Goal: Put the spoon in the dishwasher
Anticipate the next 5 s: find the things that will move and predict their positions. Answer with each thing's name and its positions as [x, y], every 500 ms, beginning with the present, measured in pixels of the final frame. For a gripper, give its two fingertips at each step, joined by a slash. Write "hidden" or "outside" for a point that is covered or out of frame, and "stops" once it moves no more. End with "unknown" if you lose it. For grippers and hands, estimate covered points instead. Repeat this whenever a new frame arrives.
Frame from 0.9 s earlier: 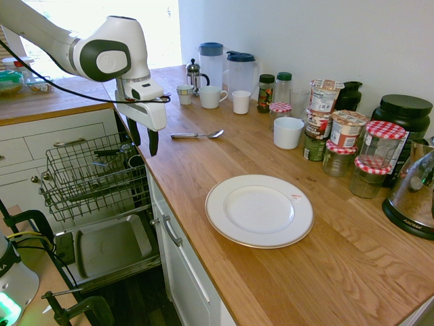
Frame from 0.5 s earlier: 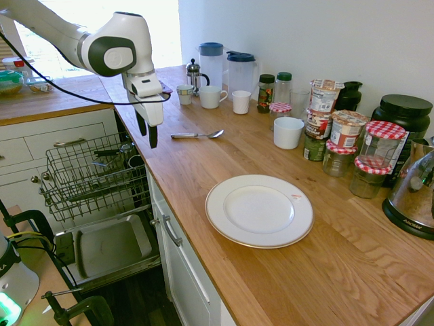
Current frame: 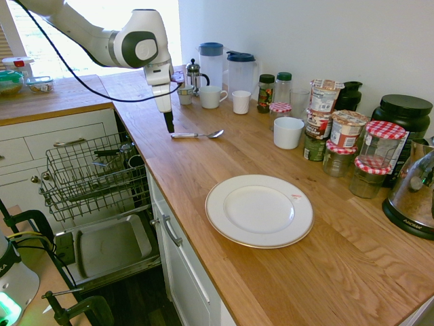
metal spoon: [197, 135] [197, 135] [197, 135] [197, 135] [197, 135] [198, 135] [178, 117] [125, 110] [93, 127] [83, 144] [76, 151]
gripper: [174, 131]/[174, 120] [185, 134]/[191, 125] [195, 137]/[201, 128] [197, 139]/[203, 130] [199, 138]/[204, 131] [201, 137]/[203, 134] [189, 119]/[189, 119] [132, 108]/[132, 107] [99, 125]/[99, 125] [90, 144]/[90, 144] [83, 151]/[83, 151]

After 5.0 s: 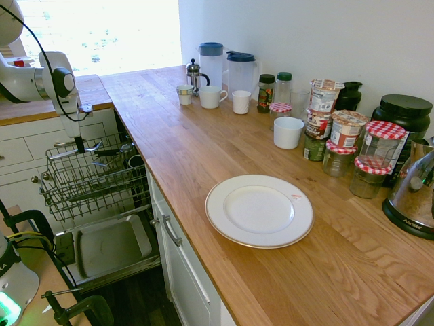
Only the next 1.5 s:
metal spoon: [76, 151] [82, 173] [90, 188] [91, 188]
gripper: [83, 151]/[83, 151] [87, 172]/[87, 172] [93, 188]/[93, 188] [95, 188]/[95, 187]

